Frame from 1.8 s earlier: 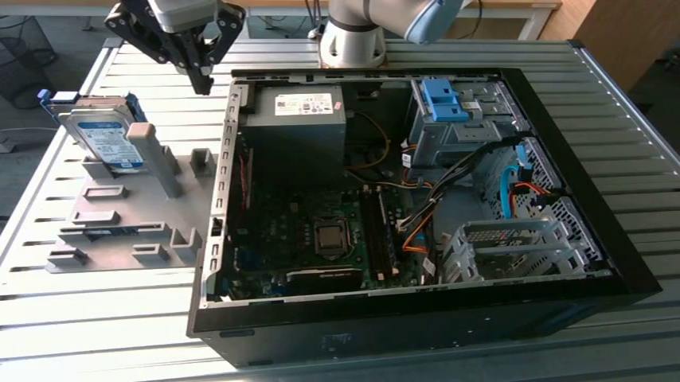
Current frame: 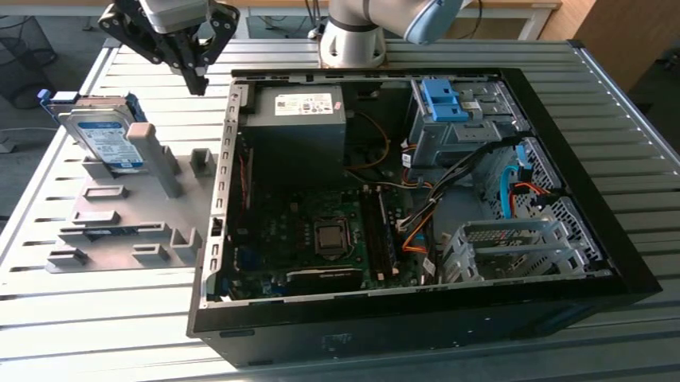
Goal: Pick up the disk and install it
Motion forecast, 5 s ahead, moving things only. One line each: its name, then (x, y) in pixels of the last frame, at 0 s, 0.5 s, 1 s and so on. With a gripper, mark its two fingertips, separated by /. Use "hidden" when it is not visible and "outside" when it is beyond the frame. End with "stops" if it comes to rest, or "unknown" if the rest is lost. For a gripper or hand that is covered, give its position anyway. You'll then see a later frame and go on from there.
gripper: (201, 91)/(201, 91) (200, 91)/(200, 91) (199, 91)/(199, 91) (199, 91)/(199, 91) (197, 91)/(196, 91) (185, 91)/(185, 91) (180, 86)/(179, 86) (175, 86)/(174, 86) (171, 86)/(170, 86) stops

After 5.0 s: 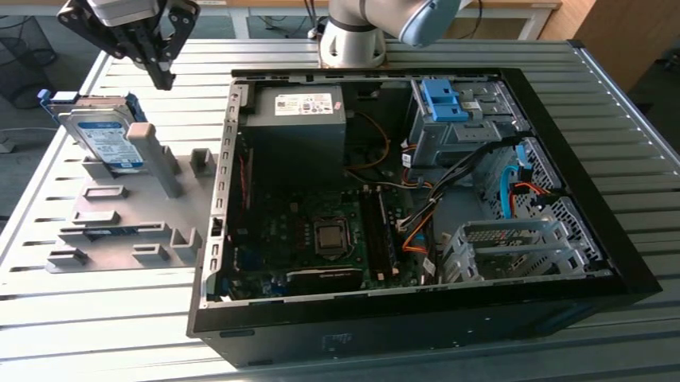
gripper: (168, 86)/(168, 86) (167, 86)/(167, 86) (160, 86)/(159, 86) (152, 79)/(151, 79) (140, 76)/(139, 76) (125, 75)/(124, 75) (110, 75)/(109, 75) (94, 76)/(94, 76) (79, 76)/(79, 76) (66, 77)/(66, 77) (55, 76)/(55, 76)

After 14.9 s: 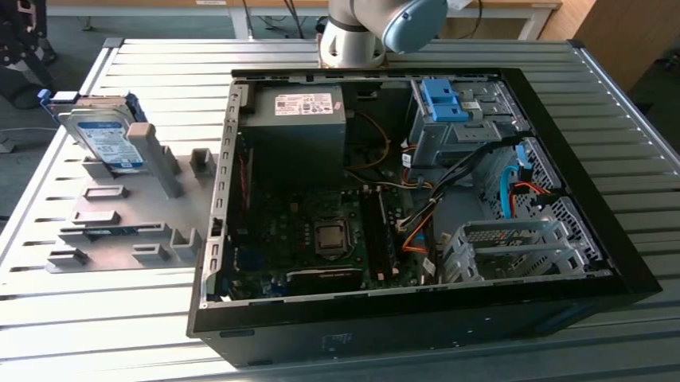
gripper: (44, 82)/(44, 82) (44, 82)/(44, 82) (44, 83)/(44, 83) (44, 83)/(43, 84) (48, 78)/(40, 89) (51, 73)/(35, 93) (54, 69)/(36, 92) (57, 69)/(39, 91) (58, 69)/(39, 91) (60, 68)/(38, 94) (61, 73)/(41, 99)

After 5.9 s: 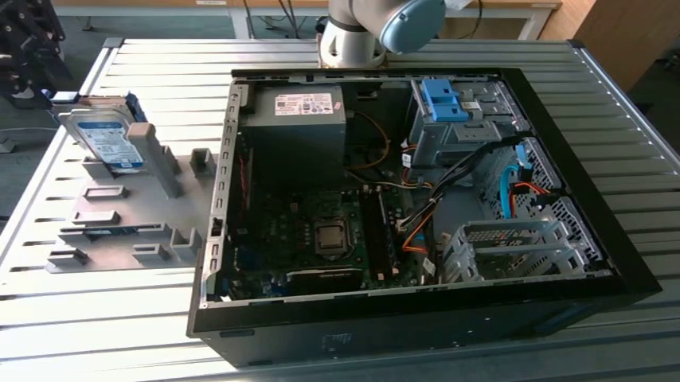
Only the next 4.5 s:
gripper: (66, 81)/(46, 108) (66, 82)/(47, 108) (69, 83)/(50, 108) (73, 87)/(55, 113) (76, 93)/(59, 118) (79, 100)/(64, 122) (80, 106)/(67, 125) stops

